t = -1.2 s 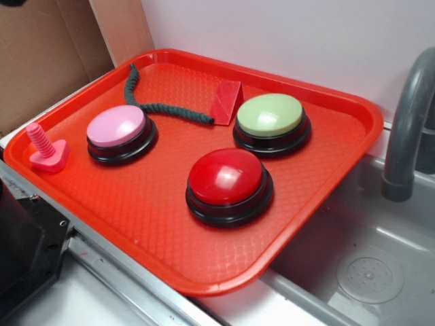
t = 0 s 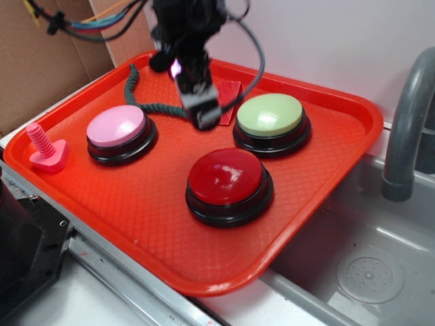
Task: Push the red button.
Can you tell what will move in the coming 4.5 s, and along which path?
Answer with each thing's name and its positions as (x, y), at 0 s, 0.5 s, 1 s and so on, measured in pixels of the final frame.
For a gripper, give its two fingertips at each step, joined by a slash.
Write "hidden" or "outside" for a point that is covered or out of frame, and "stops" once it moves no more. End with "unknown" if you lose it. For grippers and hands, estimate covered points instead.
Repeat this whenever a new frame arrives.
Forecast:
robot's right gripper: (181, 86)/(202, 123) (193, 98)/(212, 135) (211, 107)/(229, 141) (239, 126)/(250, 162) (235, 150)/(240, 192) (223, 161)/(229, 210) (229, 134)/(234, 185) (205, 100)/(217, 141) (194, 92)/(210, 125) (184, 78)/(199, 110)

